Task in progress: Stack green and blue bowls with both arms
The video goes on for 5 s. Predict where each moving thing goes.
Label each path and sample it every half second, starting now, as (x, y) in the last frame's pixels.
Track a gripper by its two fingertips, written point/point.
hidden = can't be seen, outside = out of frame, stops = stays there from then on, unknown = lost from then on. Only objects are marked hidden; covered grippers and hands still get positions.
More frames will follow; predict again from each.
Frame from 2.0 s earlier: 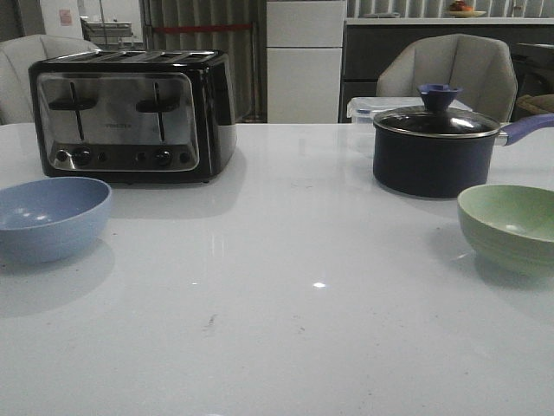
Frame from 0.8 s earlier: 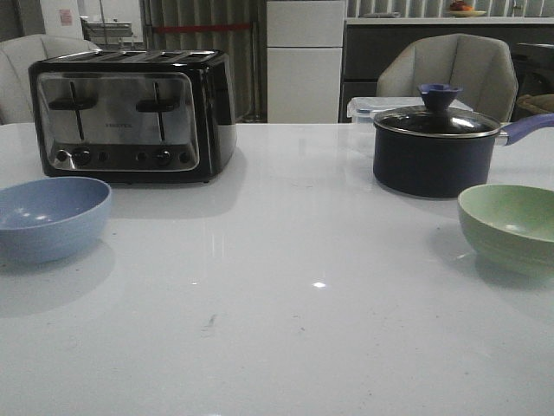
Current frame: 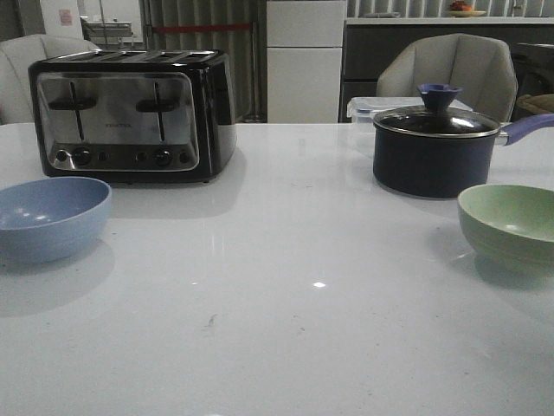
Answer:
green bowl: (525, 230) (525, 230) (525, 230) (525, 230) (521, 230) (424, 231) (327, 232) (282, 255) (285, 254) stops
robot's right gripper: outside outside outside outside outside outside (378, 204)/(395, 202) (326, 236)/(341, 232) (316, 221)/(346, 213) (357, 89)/(393, 82) (546, 142)/outside

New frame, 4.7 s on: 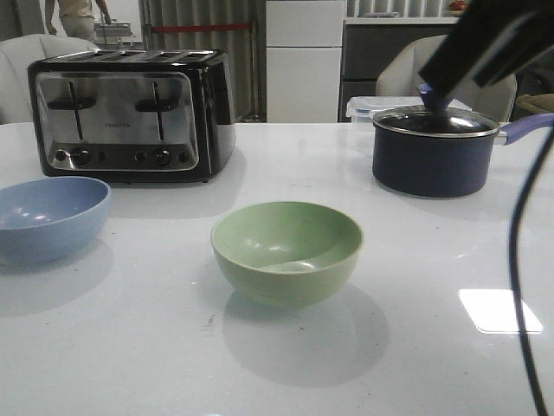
blue bowl: (43, 219) (43, 219) (43, 219) (56, 211) (117, 173) (179, 135) (238, 124) (283, 209) (287, 230) stops
robot's left gripper: outside outside outside outside outside (30, 134)/(42, 134) (205, 117)/(215, 117) (236, 203)/(246, 204) (214, 116)/(249, 118) (53, 3)/(93, 6) outside
robot's right gripper: (430, 92)/(468, 81) outside outside outside outside outside outside outside outside outside outside

